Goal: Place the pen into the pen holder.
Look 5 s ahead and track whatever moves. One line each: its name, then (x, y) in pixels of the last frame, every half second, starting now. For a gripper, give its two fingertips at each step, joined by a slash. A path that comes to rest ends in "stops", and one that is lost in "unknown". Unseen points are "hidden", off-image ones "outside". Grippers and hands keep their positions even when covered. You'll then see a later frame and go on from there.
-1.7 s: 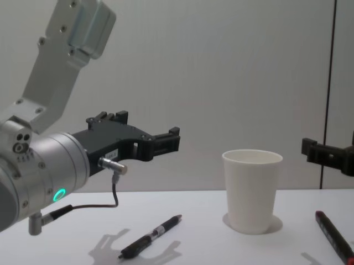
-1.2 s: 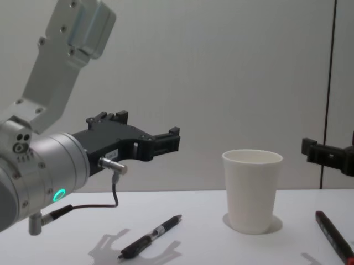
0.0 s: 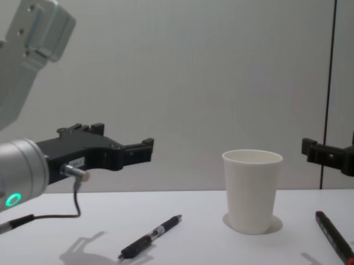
left gripper: (149, 144)/(99, 128) (152, 164)/(105, 145) (156, 185)/(112, 161) (161, 206)/(118, 180) (163, 221)/(122, 197) (163, 227)/(123, 205) (163, 232)/(124, 210) (164, 239)/(125, 215) (165, 240)/(124, 220) (166, 243)/(123, 226) (169, 244)/(124, 229)

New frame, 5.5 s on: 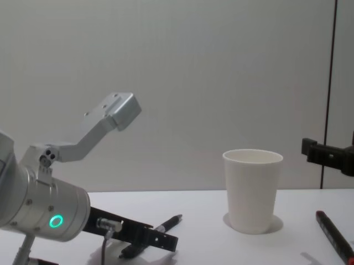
black retractable pen: (150, 237) (150, 237) (150, 237) (153, 238) (155, 236) (143, 205) (138, 175) (143, 158) (165, 149) (196, 139) (217, 133)
left gripper: (173, 244)/(128, 230) (173, 244)/(131, 231) (168, 242)/(137, 234) (159, 239)/(146, 236) (155, 236)/(149, 234) (144, 203)/(138, 202) (139, 173)/(133, 172) (142, 156)/(137, 155) (162, 149)/(157, 148) (191, 139)/(187, 139) (212, 133)/(208, 133)

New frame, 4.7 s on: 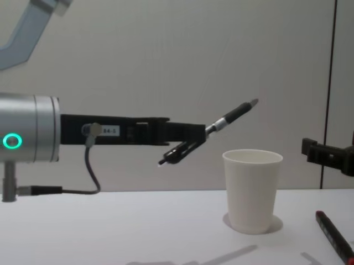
black retractable pen: (207, 134) (223, 132) (230, 132) (233, 133) (233, 133) (233, 134) (233, 134) (233, 134) (233, 134) (235, 135) (237, 136)
left gripper: (203, 134)/(199, 133) (218, 133)/(214, 133) (225, 133)/(221, 133) (227, 134)/(223, 134) stops
right gripper: (306, 145)/(353, 137) (306, 145)/(353, 137) (302, 136)/(349, 133) (295, 122)/(341, 126) (290, 104)/(327, 127) (279, 90)/(308, 128) (259, 84)/(281, 130) (247, 85)/(269, 131) (246, 93)/(261, 123) (249, 99)/(257, 117) (252, 104)/(255, 113)

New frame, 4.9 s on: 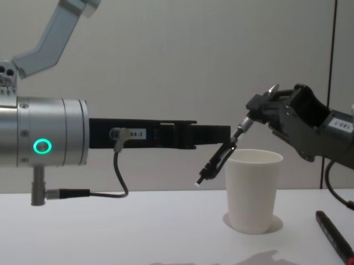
black retractable pen: (237, 136) (237, 136) (237, 136) (251, 132) (287, 121) (298, 94) (286, 95) (270, 104) (253, 113) (258, 141) (268, 174)
left gripper: (228, 134)/(223, 134) (237, 134)/(214, 134) (246, 135)/(201, 134) (247, 135)/(198, 134) stops
right gripper: (252, 104)/(255, 113) (252, 104)/(255, 113) (252, 104)/(255, 113) (265, 100)/(268, 108) (298, 90)/(303, 96) (304, 62)/(311, 65) (289, 65)/(297, 67) (270, 77)/(279, 78) (251, 90)/(260, 89) (237, 96)/(259, 93) (224, 102)/(262, 95)

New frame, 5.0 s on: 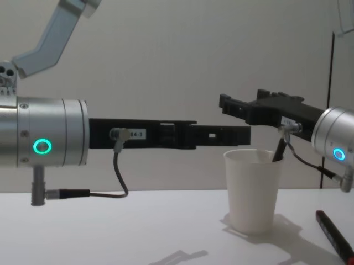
black retractable pen: (268, 174) (243, 177) (258, 178) (249, 179) stops
left gripper: (247, 135)/(197, 134) (247, 135)/(197, 134) (244, 136)/(196, 134) (225, 146)/(179, 136) (205, 143)/(157, 130) (185, 139)/(135, 123) (175, 133)/(123, 116) stops
right gripper: (224, 102)/(262, 95) (227, 92)/(270, 87) (237, 86)/(282, 82) (264, 109)/(310, 104) (289, 130)/(337, 123) (306, 145)/(353, 137) (306, 145)/(353, 137) (306, 145)/(353, 137) (306, 145)/(353, 137) (306, 146)/(353, 137) (314, 149)/(353, 141)

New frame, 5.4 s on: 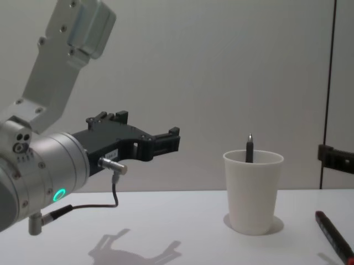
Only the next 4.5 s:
right gripper: (322, 152)/(353, 145) (337, 160)/(353, 155) (336, 166)/(353, 164) (333, 173)/(353, 172) (331, 180)/(353, 179) (326, 192)/(353, 191) (317, 206)/(353, 203) (311, 214)/(353, 210) (307, 219)/(353, 215) (303, 225)/(352, 220)

